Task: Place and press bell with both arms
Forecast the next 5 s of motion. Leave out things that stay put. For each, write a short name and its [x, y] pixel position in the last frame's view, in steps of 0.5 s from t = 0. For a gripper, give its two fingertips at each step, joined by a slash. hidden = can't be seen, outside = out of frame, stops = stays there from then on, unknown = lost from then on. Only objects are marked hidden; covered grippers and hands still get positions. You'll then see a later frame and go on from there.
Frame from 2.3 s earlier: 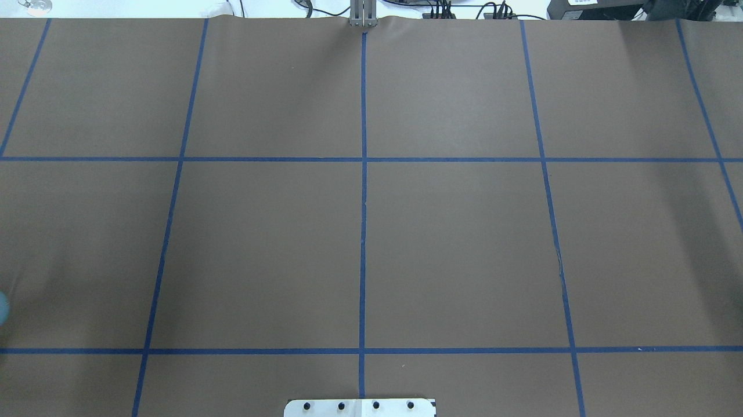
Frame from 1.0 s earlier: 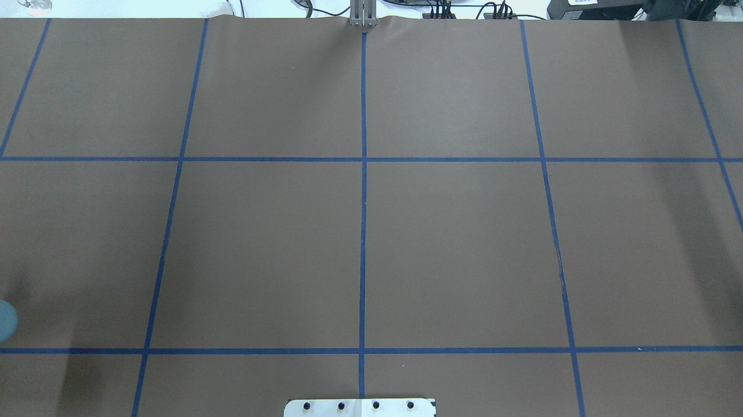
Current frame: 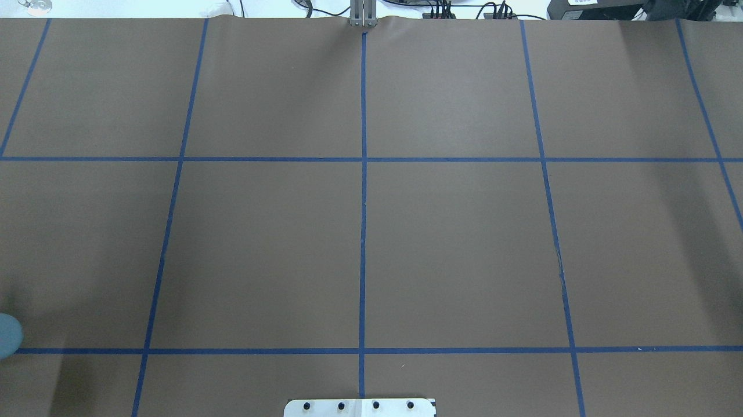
light blue call bell: hidden hidden hidden hidden hidden [147, 107] [257, 130] [348, 153] [389, 169] [401, 181] [398, 189]
robot's left gripper: outside outside outside outside outside [83, 118]/[112, 105] [246, 136]/[274, 132] [336, 152]/[363, 156] [385, 169]/[412, 176] [388, 177]/[414, 187] [386, 182]/[411, 193]

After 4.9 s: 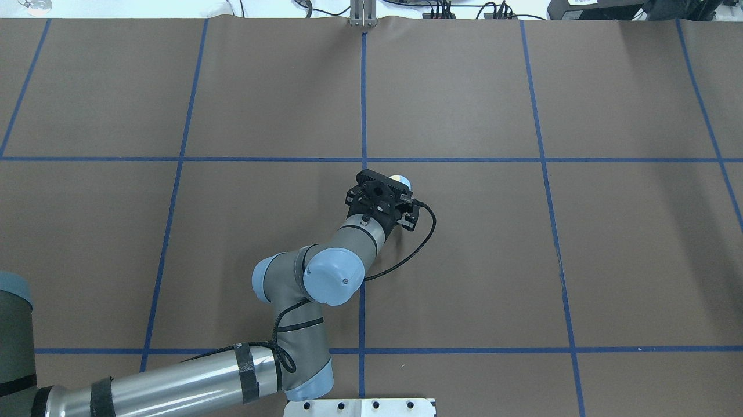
robot's left gripper: [386, 182]/[411, 193] [385, 181]/[419, 196] [399, 169]/[440, 185] [376, 119]/[417, 135] [309, 89]/[348, 101] [217, 79]/[255, 87] [135, 70]/[173, 79] [100, 66]/[138, 77] stops
robot's right gripper: outside outside outside outside [679, 119]/[725, 120] [565, 128]/[611, 130] [478, 155]/[525, 158] [413, 169]/[459, 175] [381, 177]/[417, 183] [392, 183]/[396, 183] [396, 186]/[396, 186]

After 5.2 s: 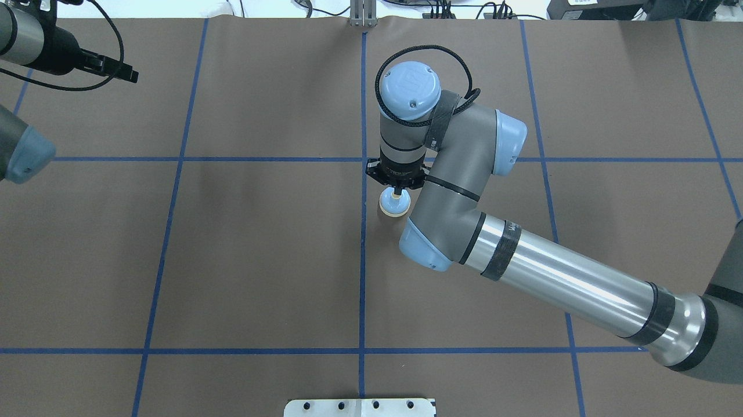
robot's left gripper: [99, 66]/[137, 77] [99, 66]/[137, 77] [95, 66]/[133, 76] [35, 69]/[73, 78] outside outside outside outside outside outside outside
robot's right gripper: [397, 191]/[397, 191] [396, 192]/[396, 192] [399, 173]/[403, 173] [460, 149]/[491, 153] [571, 135]/[619, 133] [707, 130]/outside outside outside outside stops

